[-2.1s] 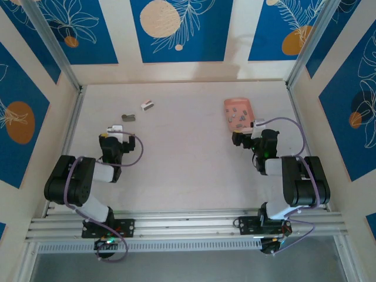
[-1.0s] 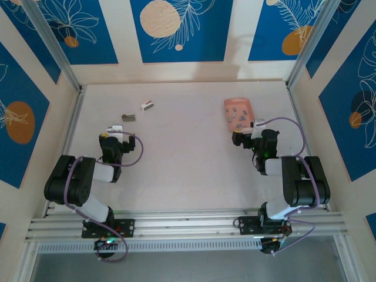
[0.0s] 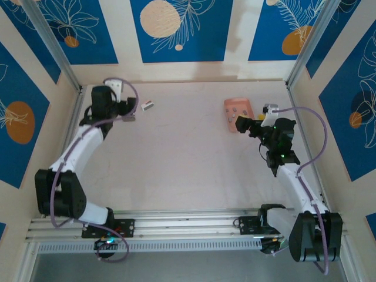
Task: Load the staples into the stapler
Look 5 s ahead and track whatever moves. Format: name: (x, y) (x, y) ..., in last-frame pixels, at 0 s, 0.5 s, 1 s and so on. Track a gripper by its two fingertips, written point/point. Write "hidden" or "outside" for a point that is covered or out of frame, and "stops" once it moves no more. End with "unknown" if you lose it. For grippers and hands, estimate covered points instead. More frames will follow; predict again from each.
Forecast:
grey stapler: (129, 118) (129, 118) (129, 118) (129, 118) (129, 118) (129, 118) hidden hidden (168, 146) (167, 162) (172, 169)
robot's left gripper: (114, 99)/(132, 100) (123, 115)/(140, 114) (118, 118)/(136, 116) (120, 119)/(137, 117) (123, 119)/(137, 118) (124, 119)/(136, 118) (125, 121)/(136, 120) (145, 126)/(154, 130) (170, 142)/(173, 153) (170, 156)/(170, 169) (174, 164)/(172, 177)
robot's right gripper: (239, 116)/(257, 116) (214, 132)/(230, 132) (206, 135)/(222, 134) (203, 133)/(219, 131) (201, 134)/(218, 131) (201, 134)/(217, 131) (202, 131)/(218, 128) (202, 136)/(214, 128) (195, 151)/(199, 134) (182, 172)/(177, 157) (177, 177)/(172, 167)

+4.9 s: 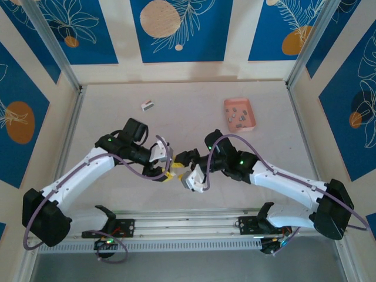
grey stapler: (172, 169) (172, 170) (174, 169) (182, 160) (182, 160) (180, 164) (181, 163) (183, 161) (188, 151) (190, 157) (186, 163)
robot's left gripper: (174, 163)/(172, 176) (174, 166)/(171, 179) (173, 159)/(172, 178) (167, 148)/(175, 161) (165, 151)/(174, 155) (168, 156)/(176, 157) (169, 159)/(176, 159) (167, 160)/(174, 160) (171, 163)/(179, 165) (171, 158)/(177, 171) (181, 162)/(184, 175)
robot's right gripper: (178, 177)/(172, 166) (172, 173)/(170, 170) (178, 171)/(176, 167) (183, 162)/(184, 157) (183, 160)/(185, 157) (180, 164)/(181, 161) (180, 164)/(182, 161) (184, 160)/(186, 157) (188, 144)/(190, 141) (193, 152)/(194, 149) (186, 161)/(186, 157)

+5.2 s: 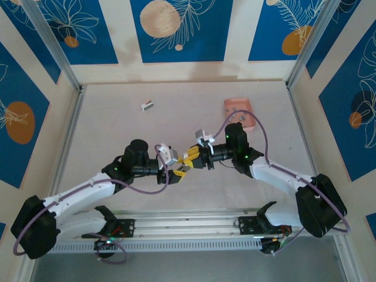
grey stapler: (184, 164) (183, 164) (178, 161) (174, 158) (170, 155) (171, 154) (171, 153) (172, 153) stops
robot's left gripper: (183, 162)/(186, 174) (186, 164)/(187, 171) (184, 162)/(186, 166) (170, 152)/(174, 155) (170, 151)/(174, 152) (169, 153)/(175, 153) (167, 151)/(177, 151) (166, 152)/(176, 152) (169, 152)/(175, 151) (169, 149)/(179, 149) (149, 126)/(162, 127)
robot's right gripper: (184, 160)/(184, 157) (183, 162)/(182, 159) (182, 159)/(182, 156) (188, 149)/(192, 144) (193, 144)/(199, 142) (195, 145)/(201, 143) (195, 145)/(202, 144) (196, 144)/(203, 143) (196, 144)/(203, 143) stops

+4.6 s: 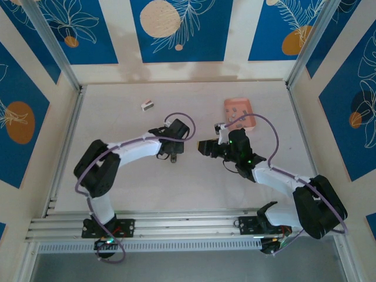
pink and white stapler: (147, 105) (147, 105) (147, 105) (147, 105) (147, 105) hidden (147, 105) (160, 120) (173, 135) (179, 142) (181, 143)
robot's left gripper: (167, 146)/(179, 146) (142, 123)/(155, 123) (138, 105)/(151, 107) (140, 101)/(152, 105) (142, 104)/(152, 107) (143, 107)/(150, 109) (144, 107)/(148, 109) (145, 110)/(149, 111) (170, 137)/(173, 141) (176, 143)/(179, 148) (177, 142)/(180, 147)
robot's right gripper: (198, 143)/(205, 141) (198, 145)/(205, 143) (189, 148)/(195, 144) (181, 145)/(188, 141) (177, 145)/(184, 141) (177, 144)/(184, 140) (178, 142)/(185, 138) (184, 136)/(191, 133) (187, 137)/(192, 135) (186, 146)/(191, 144) (183, 148)/(187, 149)

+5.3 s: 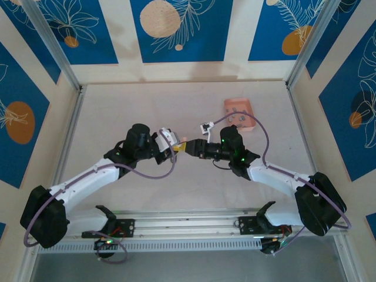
pink and white stapler: (180, 143) (179, 143) (179, 144) (180, 145) (184, 146) (185, 152) (184, 158) (183, 157) (182, 154) (180, 149) (178, 144)
robot's left gripper: (177, 142)/(179, 147) (176, 142)/(178, 148) (176, 143)/(178, 148) (176, 144)/(178, 149) (173, 141)/(179, 156) (173, 144)/(180, 158) (177, 146)/(183, 158) (175, 147)/(181, 156) (160, 144)/(170, 151) (154, 139)/(163, 139) (159, 140)/(167, 137)
robot's right gripper: (182, 146)/(185, 147) (181, 145)/(184, 146) (181, 145)/(184, 146) (181, 146)/(183, 147) (187, 147)/(189, 146) (187, 162)/(188, 158) (183, 163)/(184, 158) (185, 160)/(186, 155) (192, 161)/(193, 156) (194, 151)/(196, 147) (185, 150)/(188, 147)

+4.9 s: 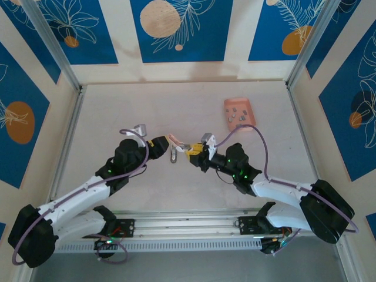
pink and white stapler: (179, 145) (176, 143) (174, 145) (172, 147) (170, 151) (168, 152) (170, 149) (176, 144) (181, 146) (185, 149) (185, 151)
robot's left gripper: (158, 141)/(167, 138) (163, 137)/(169, 134) (164, 136)/(166, 135) (163, 137)/(165, 136) (160, 136)/(163, 136) (163, 136)/(165, 137) (167, 137)/(169, 137) (160, 135)/(171, 137) (141, 144)/(156, 144) stops
robot's right gripper: (187, 151)/(189, 148) (180, 151)/(183, 147) (179, 152)/(182, 148) (178, 153)/(180, 149) (180, 156)/(186, 148) (173, 150)/(180, 141) (168, 155)/(174, 147) (174, 150)/(177, 147) (184, 150)/(189, 149) (182, 150)/(187, 149) (179, 149)/(187, 148)

